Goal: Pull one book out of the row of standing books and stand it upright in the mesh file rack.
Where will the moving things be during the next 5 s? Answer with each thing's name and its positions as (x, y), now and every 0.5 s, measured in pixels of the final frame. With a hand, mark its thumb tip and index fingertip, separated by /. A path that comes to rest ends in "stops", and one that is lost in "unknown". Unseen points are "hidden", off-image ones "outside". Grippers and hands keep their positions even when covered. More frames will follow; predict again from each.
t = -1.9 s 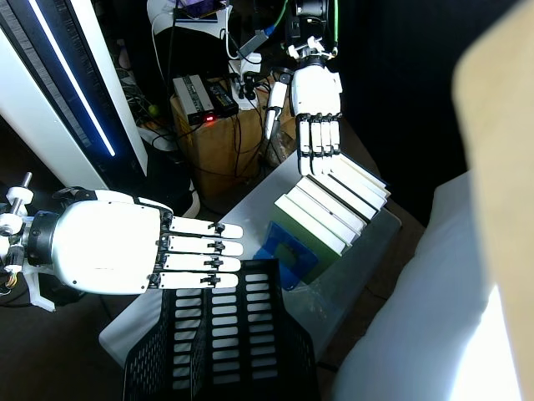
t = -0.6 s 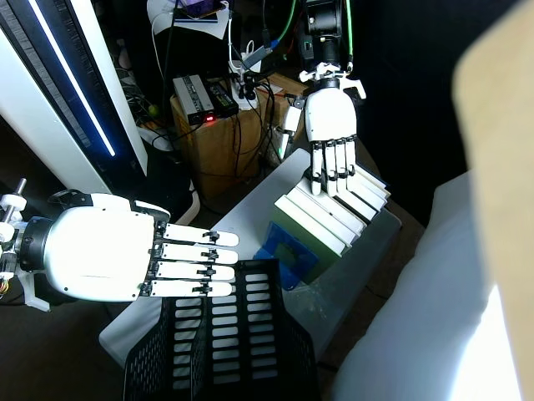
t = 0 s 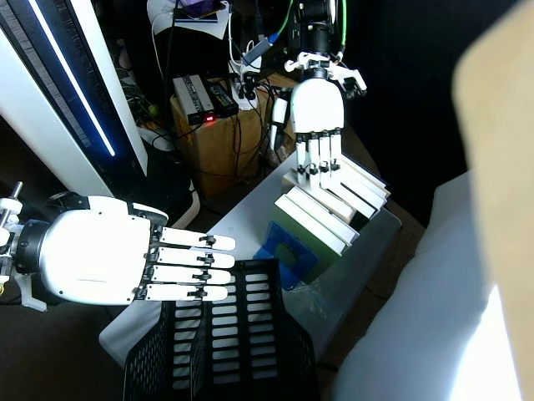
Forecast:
beige hardcover book: (313, 207) (296, 196) (288, 191) (284, 189) stops
left robot hand: (167, 220)/(234, 244) (166, 222)/(233, 247) (165, 222)/(232, 248) (162, 221)/(231, 248) (175, 200)/(241, 220) (213, 164)/(264, 167) (247, 154)/(281, 144) (266, 150)/(297, 134) (270, 151)/(303, 136) stops
right robot hand: (274, 150)/(302, 184) (256, 132)/(278, 170) (247, 122)/(267, 157) (246, 116)/(267, 154) (270, 110)/(300, 146) (311, 108)/(359, 131) (326, 105)/(379, 121) (327, 98)/(379, 114) (332, 88)/(383, 102) (336, 82)/(388, 94) (338, 80)/(390, 90)

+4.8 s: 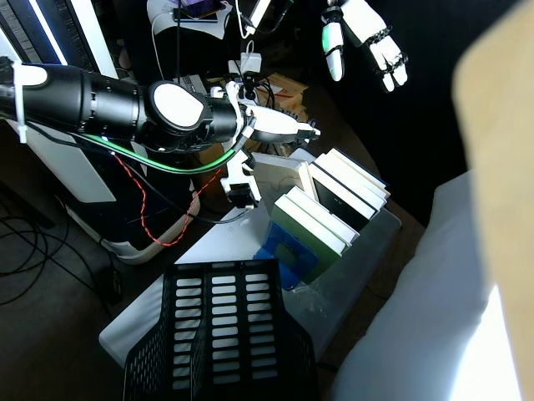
left robot hand: (274, 149)/(309, 131) (270, 153)/(304, 139) (266, 158)/(302, 146) (263, 164)/(301, 152) (263, 168)/(303, 157) (263, 169)/(303, 159) (263, 171)/(300, 161) (263, 172)/(296, 162) (263, 173)/(291, 163) (264, 174)/(287, 165) (269, 174)/(293, 166)

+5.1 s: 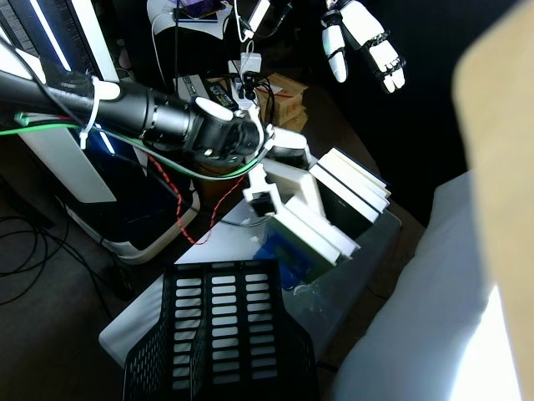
beige hardcover book: (286, 194) (287, 192) (295, 189) (304, 189) (306, 192) (306, 196) (306, 216) (306, 252) (277, 308) (272, 330) (270, 313)
left robot hand: (270, 174)/(295, 166) (272, 171)/(295, 165) (279, 167)/(306, 160) (286, 168)/(317, 163) (288, 170)/(325, 166) (287, 173)/(331, 169) (290, 198)/(340, 192) (275, 220)/(331, 214) (242, 260)/(301, 263) (235, 281)/(295, 282) (236, 282)/(292, 282)
right robot hand: (341, 81)/(390, 92) (343, 79)/(391, 91) (344, 79)/(393, 90) (343, 81)/(394, 92) (342, 82)/(394, 95) (339, 85)/(392, 99) (337, 87)/(390, 101) (338, 89)/(390, 102) stops

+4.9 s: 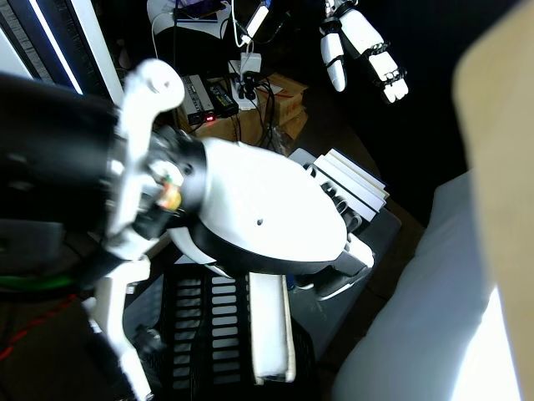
beige hardcover book: (270, 307) (270, 337) (264, 353) (264, 354) (271, 358) (265, 370) (263, 369) (262, 365) (261, 361) (262, 356) (262, 354)
left robot hand: (236, 276)/(292, 276) (236, 307)/(292, 307) (236, 327)/(290, 333) (238, 331)/(290, 336) (248, 335)/(301, 344) (245, 352)/(294, 365) (242, 354)/(291, 367) (241, 352)/(290, 365) (239, 350)/(293, 363) (235, 348)/(310, 362) (233, 340)/(325, 352)
right robot hand: (340, 91)/(391, 102) (336, 90)/(389, 104) (334, 91)/(386, 105) (333, 91)/(386, 104) (332, 92)/(384, 104) stops

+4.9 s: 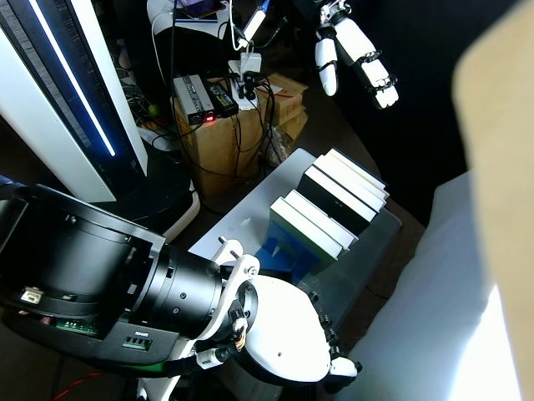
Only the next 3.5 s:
left robot hand: (232, 346)/(322, 361) (238, 317)/(336, 317) (263, 246)/(355, 244) (266, 188)/(347, 202) (198, 146)/(293, 162) (186, 144)/(278, 162) (179, 142)/(269, 162) (179, 142)/(267, 162)
right robot hand: (330, 95)/(384, 107) (330, 96)/(383, 109) (327, 99)/(382, 114) (317, 106)/(374, 123) (297, 106)/(349, 123) (291, 108)/(345, 128) (288, 110)/(342, 131) (287, 110)/(341, 131)

